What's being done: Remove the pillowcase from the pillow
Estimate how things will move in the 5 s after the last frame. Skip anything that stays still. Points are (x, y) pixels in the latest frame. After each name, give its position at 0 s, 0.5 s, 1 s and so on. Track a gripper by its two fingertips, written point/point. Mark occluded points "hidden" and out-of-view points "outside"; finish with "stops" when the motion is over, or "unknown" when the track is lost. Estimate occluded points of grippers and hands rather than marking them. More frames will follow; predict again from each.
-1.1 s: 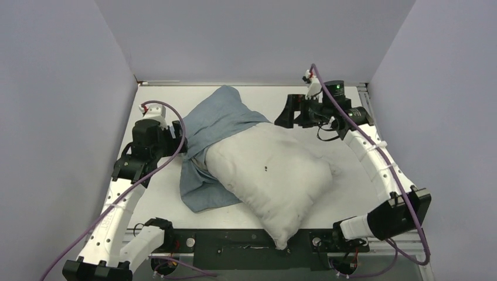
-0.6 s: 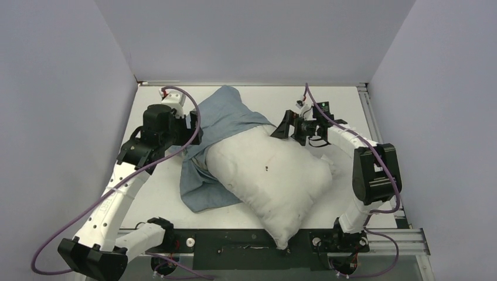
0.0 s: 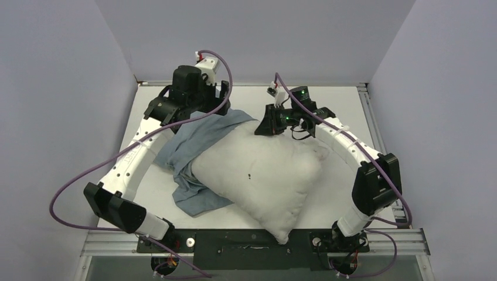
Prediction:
white pillow: (257, 172) (263, 168) (269, 164) (277, 161) (290, 163) stops
blue-grey pillowcase: (199, 158) (197, 158) (201, 157) (207, 156) (215, 154) (219, 153) (217, 153) (212, 153) (213, 154) stops
robot's left gripper: (210, 100)/(229, 104) (234, 113)/(241, 115) (221, 110)/(221, 110) (184, 110)/(184, 110) (178, 114)/(193, 112) (215, 161)/(231, 163) (212, 168)/(212, 168) (169, 155)/(169, 155) (189, 154)/(189, 154) (206, 157)/(209, 157) (210, 159)/(231, 160)
robot's right gripper: (255, 132)/(256, 132) (248, 133)/(249, 132) (265, 137)/(266, 137) (289, 136)/(290, 136) (299, 135)/(300, 135) (297, 135)/(299, 134) (299, 133)/(300, 133) (306, 131)/(307, 131) (255, 143)/(275, 129) (245, 180)/(261, 163) (253, 170)/(253, 170)

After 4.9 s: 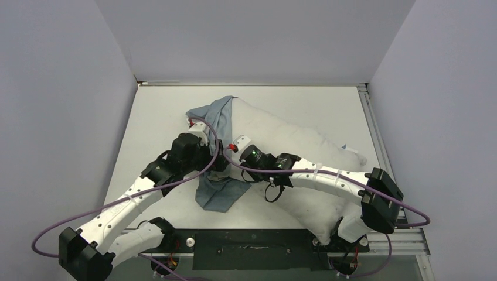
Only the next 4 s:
white pillow: (292, 164) (292, 164) (292, 155) (308, 145) (328, 148) (349, 157) (344, 161) (340, 161) (340, 161)
blue-grey pillowcase: (217, 154) (214, 155) (219, 156) (214, 160) (210, 163) (207, 166) (204, 168) stops
robot's left gripper: (210, 159)/(229, 160) (210, 158)/(232, 159) (197, 154)/(197, 154) (170, 155)/(170, 155) (148, 154)/(148, 154) (143, 153)/(144, 152) (137, 165)/(156, 154) (106, 167)/(133, 155) (87, 186)/(115, 171)
robot's right gripper: (253, 170)/(253, 170) (252, 170)/(253, 170) (269, 159)/(270, 159) (306, 139)/(307, 139) (338, 121)/(338, 121) (348, 130)/(349, 130) (315, 131)/(338, 134) (377, 128)/(407, 139) (388, 138)/(417, 152)

